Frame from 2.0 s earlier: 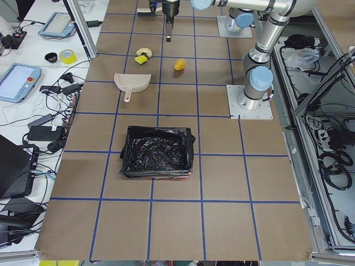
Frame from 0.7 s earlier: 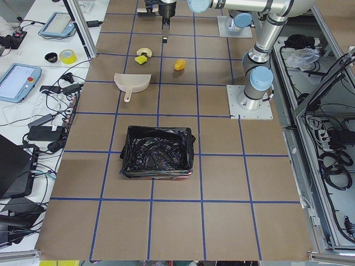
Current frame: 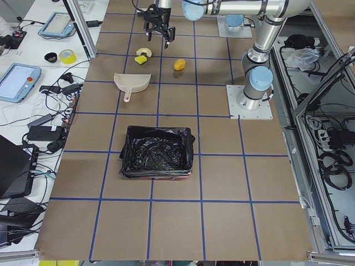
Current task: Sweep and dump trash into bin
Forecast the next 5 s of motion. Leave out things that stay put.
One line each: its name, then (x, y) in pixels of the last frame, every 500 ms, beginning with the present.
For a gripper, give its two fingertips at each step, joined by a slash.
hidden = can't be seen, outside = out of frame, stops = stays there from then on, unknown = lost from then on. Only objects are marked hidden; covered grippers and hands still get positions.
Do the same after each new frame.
beige dustpan: (132, 84) (132, 84) (132, 84) (132, 84) (132, 84) (132, 84) (132, 84) (132, 83) (134, 80) (136, 77) (136, 76)
beige hand brush: (151, 11) (151, 11) (151, 11) (151, 10) (150, 6) (150, 13) (151, 23) (151, 30) hidden hidden hidden
yellow sponge piece: (141, 59) (141, 59) (141, 59) (141, 59) hidden hidden hidden hidden hidden (141, 59) (138, 69)
robot's left gripper: (165, 48)/(150, 41) (152, 59)/(136, 55) (139, 77)/(123, 75) (136, 88)/(120, 87) (135, 93)/(120, 93) (136, 95)/(121, 95) (138, 96)/(124, 96) (135, 97)/(128, 97) (132, 91)/(126, 91) (132, 88)/(127, 87) (133, 88)/(127, 87)
robot's right gripper: (161, 4)/outside (164, 10)/(162, 3) (167, 12)/(166, 6) (167, 11)/(166, 8) (166, 8)/(165, 6) (165, 9)/(166, 7) (167, 25)/(168, 22) (168, 37)/(169, 34) (168, 43)/(169, 40) (166, 48)/(168, 46) (163, 57)/(164, 55)

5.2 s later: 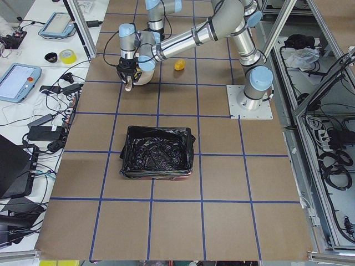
beige dustpan: (136, 76) (136, 76) (136, 76) (136, 75) (136, 75) (136, 75) (141, 78) (152, 79) (168, 79) (173, 79) (176, 79)
beige hand brush: hidden hidden hidden hidden hidden hidden (182, 42) (187, 45) (197, 52) (194, 58) (189, 63)
curved croissant: hidden hidden hidden hidden hidden hidden (145, 74) (153, 74) (169, 74) (174, 75) (176, 76)
yellow sponge piece: (136, 74) (136, 74) (135, 74) (135, 75) (135, 75) (135, 75) (140, 77) (150, 79) (166, 79) (173, 80) (177, 80)
orange-yellow potato: (180, 65) (180, 65) (180, 65) (180, 65) (180, 65) (180, 65) (180, 65) (180, 65) (180, 65) (173, 67) (167, 70)
robot's left gripper: (132, 88)/(127, 87) (132, 88)/(127, 87) (132, 87)/(126, 87) (131, 87)/(126, 87) (132, 88)/(126, 87) (132, 88)/(126, 87) (134, 89)/(129, 88) (147, 91)/(141, 91) (166, 91)/(161, 91) (176, 91)/(171, 91) (176, 93)/(170, 92)
robot's right gripper: (162, 61)/(163, 60) (161, 60)/(161, 58) (160, 51)/(161, 49) (161, 61)/(163, 59) (160, 65)/(162, 64) (167, 54)/(169, 52) (186, 48)/(188, 45) (203, 54)/(206, 52) (212, 60)/(214, 58) (214, 64)/(216, 62) (210, 65)/(210, 63)

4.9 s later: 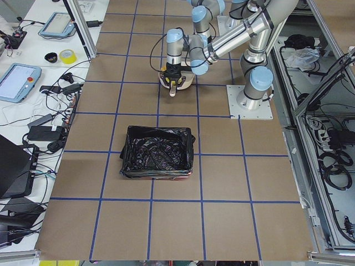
beige dustpan: (176, 79) (176, 79) (172, 77) (167, 73) (161, 72) (155, 79) (155, 103) (150, 129) (143, 146) (136, 148) (131, 144)
beige hand brush: (189, 63) (187, 67) (178, 56) (169, 42) (159, 28) (149, 14) (147, 10) (148, 9) (151, 11) stops
curved croissant: (176, 76) (176, 76) (173, 74) (168, 71) (163, 69) (157, 76) (157, 99) (154, 125) (150, 143) (150, 145) (161, 148)
yellow sponge piece: (177, 80) (177, 80) (173, 77) (168, 74) (162, 72) (157, 79) (159, 103) (155, 129) (150, 146) (147, 149) (147, 144)
orange-yellow potato: (167, 69) (166, 74) (162, 71) (157, 68) (150, 65) (142, 69) (140, 92) (135, 116) (131, 131) hidden hidden
robot's left gripper: (176, 93)/(170, 92) (175, 93)/(170, 92) (173, 91)/(167, 91) (169, 89)/(163, 88) (159, 82)/(153, 81) (154, 95)/(147, 94) (155, 123)/(147, 122) (148, 155)/(140, 154) (133, 171)/(126, 167) (119, 169)/(113, 164) (111, 162)/(105, 156)
robot's right gripper: (211, 65)/(212, 63) (205, 64)/(204, 62) (204, 62)/(203, 60) (194, 53)/(195, 50) (174, 34)/(176, 31) (163, 15)/(163, 12) (162, 8)/(162, 6) (162, 9)/(162, 7) (163, 11)/(163, 5) (160, 2)/outside outside

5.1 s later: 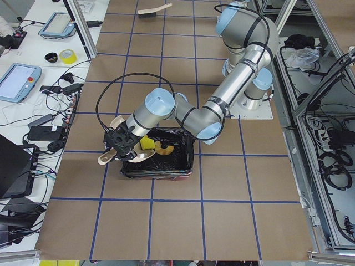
beige dustpan: (130, 144) (123, 138) (118, 128) (118, 111) (121, 91) (127, 80) (135, 80) (140, 81) (137, 82) (135, 84) (134, 84)
yellow sponge piece: (147, 143) (142, 152) (138, 157) stops
robot's left gripper: (111, 161)/(104, 154) (97, 144)/(93, 136) (96, 128)/(93, 119) (97, 115)/(93, 106) (104, 97)/(98, 92) (123, 84)/(116, 82) (136, 88)/(130, 86) (134, 94)/(128, 92) (132, 98)/(126, 97) stops

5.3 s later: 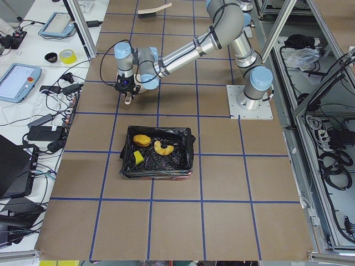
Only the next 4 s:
robot's left gripper: (132, 99)/(127, 98) (134, 97)/(128, 97) (137, 92)/(129, 91) (131, 77)/(124, 73) (130, 55)/(127, 49) (143, 52)/(142, 43) (153, 57)/(152, 46) (157, 51)/(156, 41) (163, 44)/(162, 32)

